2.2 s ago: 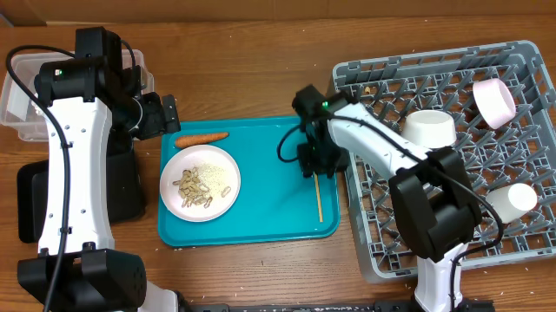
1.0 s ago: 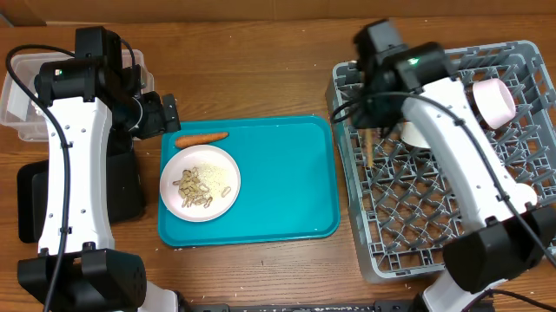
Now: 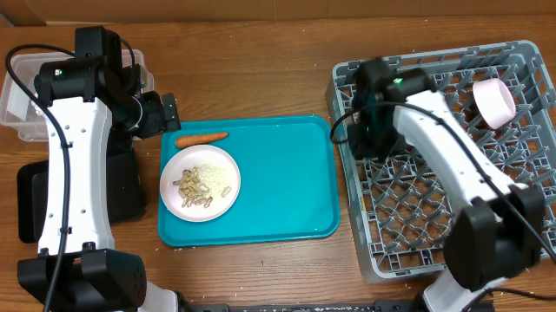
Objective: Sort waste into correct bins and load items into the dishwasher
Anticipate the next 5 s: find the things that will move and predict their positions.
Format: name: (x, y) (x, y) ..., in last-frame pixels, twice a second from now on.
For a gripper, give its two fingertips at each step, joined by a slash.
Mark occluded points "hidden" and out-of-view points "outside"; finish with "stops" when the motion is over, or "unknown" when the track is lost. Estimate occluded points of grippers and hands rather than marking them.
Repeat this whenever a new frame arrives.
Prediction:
robot's left gripper: (135, 138)/(179, 125) (143, 139)/(185, 126) (212, 153)/(253, 147) (239, 178)/(275, 166) (231, 179)/(266, 168) (233, 180)/(268, 169) (235, 179)/(268, 170) (235, 170)/(269, 161) (234, 172)/(269, 163) (236, 179)/(271, 170) (233, 179)/(266, 171)
robot's right gripper: (358, 158)/(374, 155) (368, 111)/(413, 113) (408, 102)/(451, 112) (403, 102)/(444, 112) (402, 104)/(444, 115) stops

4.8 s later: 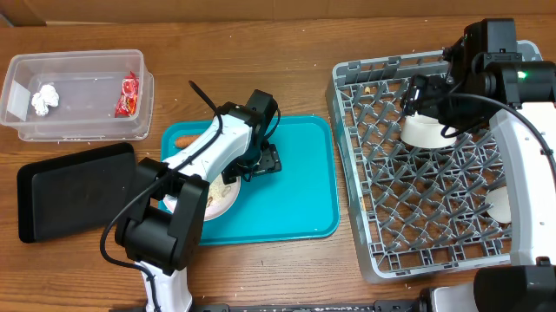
pale pink plate: (200, 183) (200, 183) (201, 183) (202, 183) (199, 184) (196, 185) (193, 183) (184, 167) (154, 169) (132, 168) (113, 166)
rice and peanut shells: (202, 185) (202, 185) (203, 185) (203, 185) (200, 186) (198, 187) (195, 185) (186, 172) (157, 172) (131, 176) (106, 183)
robot's left gripper: (235, 179)/(268, 171) (235, 178)/(268, 170) (237, 176)/(271, 169) (237, 183)/(265, 177) (241, 181)/(249, 180) (239, 180)/(239, 180) (229, 184)/(229, 184) (227, 166)/(227, 166) (198, 160)/(198, 160) (161, 148)/(161, 148) (135, 140)/(135, 140)

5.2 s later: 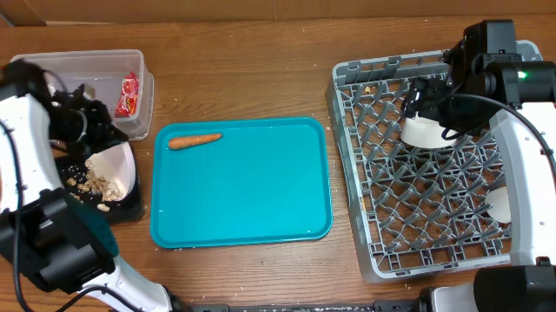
pale pink plate: (106, 166) (103, 150) (99, 139) (95, 146) (129, 146) (188, 158) (251, 173) (255, 178) stops
robot's left gripper: (126, 138)/(126, 138) (104, 130)/(104, 130) (93, 122)/(93, 122) (90, 128)/(90, 128) (120, 131)/(120, 131) (231, 134)/(231, 134) (291, 177)/(292, 177) (253, 168)/(279, 168) (125, 154)/(165, 130) (101, 164)/(139, 135) (101, 164)/(139, 135)
robot's right gripper: (402, 110)/(444, 120) (406, 112)/(448, 122) (406, 112)/(448, 122) (406, 113)/(449, 123) (407, 112)/(450, 122) (408, 112)/(450, 122) (408, 113)/(451, 123) (407, 115)/(451, 125) (305, 119)/(343, 111) (274, 160)/(309, 158) (276, 182)/(304, 180)

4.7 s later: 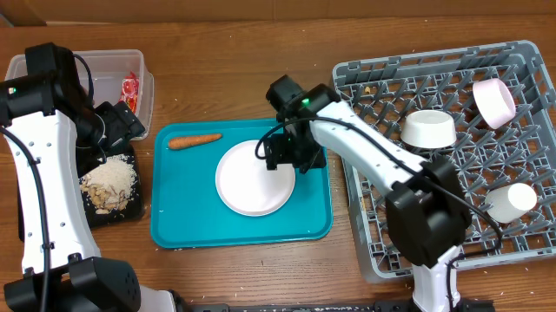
pale pink plate: (255, 178) (255, 178) (275, 168) (366, 94) (412, 67) (395, 96) (370, 118) (365, 123) stops
robot's left gripper: (101, 164)/(139, 135) (101, 164)/(139, 135) (101, 164)/(139, 136) (100, 163)/(139, 134) (100, 163)/(138, 134) (100, 163)/(138, 135) (99, 164)/(139, 134) (99, 164)/(140, 134) (151, 153)/(188, 126) (163, 159)/(187, 126) (174, 161)/(193, 131)
robot's right gripper: (272, 170)/(303, 168) (285, 184)/(298, 183) (316, 166)/(316, 166) (442, 79)/(442, 79) (447, 106)/(447, 107) (426, 130)/(426, 130) (362, 147)/(380, 148) (308, 125)/(353, 123) (309, 113)/(356, 112) (432, 110)/(477, 135) (436, 114)/(483, 137)

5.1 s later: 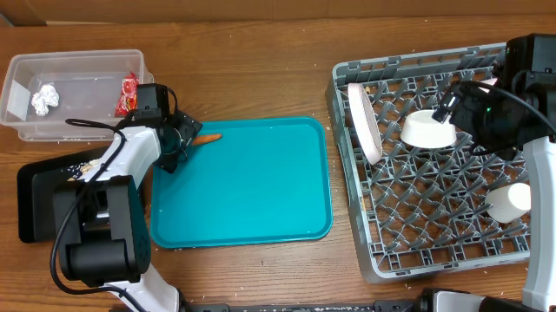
orange carrot: (195, 140) (193, 153) (194, 166) (129, 176) (85, 196) (76, 208) hidden (63, 223) (63, 223) hidden (63, 223)
robot's left gripper: (176, 159)/(193, 130) (188, 155)/(192, 148) (189, 167)/(194, 161) (122, 174)/(128, 168) (62, 198)/(66, 191) (65, 210)/(77, 191) (67, 176)/(85, 153) (162, 156)/(201, 151) (156, 173)/(198, 169) (139, 174)/(187, 169) (108, 229)/(169, 219)
robot's right gripper: (436, 114)/(482, 138) (436, 116)/(482, 140) (436, 119)/(482, 142) (435, 120)/(482, 143) (435, 120)/(482, 144) (435, 121)/(482, 144) (430, 122)/(477, 143) (381, 135)/(426, 134) (381, 134)/(425, 133) (386, 153)/(432, 153) (434, 212)/(493, 208)

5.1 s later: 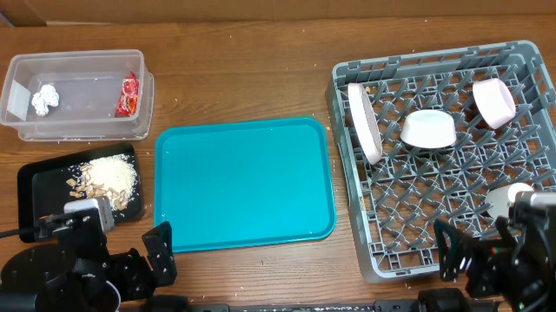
robot's left gripper: (109, 236)/(168, 225) (110, 241)/(169, 228) (110, 241)/(169, 228) (110, 241)/(169, 228) (110, 242)/(169, 228) (110, 242)/(169, 228) (110, 242)/(169, 228) (110, 242)/(169, 228) (110, 242)/(169, 228) (110, 242)/(169, 228) (109, 204)/(167, 194)
robot's right gripper: (436, 224)/(495, 220) (434, 240)/(493, 233) (434, 241)/(493, 235) (438, 257)/(498, 249) (450, 228)/(522, 212) (416, 191)/(475, 178) (401, 172)/(455, 162) (392, 180)/(440, 171) stops

